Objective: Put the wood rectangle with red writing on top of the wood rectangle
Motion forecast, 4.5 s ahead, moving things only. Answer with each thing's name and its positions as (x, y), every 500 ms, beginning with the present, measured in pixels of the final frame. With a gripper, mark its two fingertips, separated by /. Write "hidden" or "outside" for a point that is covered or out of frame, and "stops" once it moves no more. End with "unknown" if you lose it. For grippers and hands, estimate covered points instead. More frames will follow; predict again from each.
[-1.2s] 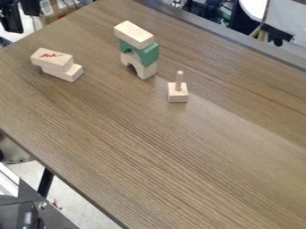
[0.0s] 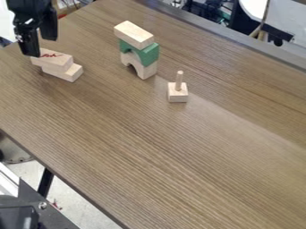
wood block with red writing: (52, 59) (52, 59) (56, 56) (61, 47) (68, 23) (103, 5) (126, 4) (129, 13) (132, 22) (132, 27)
black robot gripper: (32, 55)/(50, 39) (38, 64)/(55, 49) (45, 65)/(59, 50) (52, 57)/(63, 43) (58, 34)/(70, 18) (91, 15)/(103, 3) (115, 15)/(131, 0) (118, 23)/(134, 8) (121, 32)/(137, 17) (119, 37)/(140, 21)

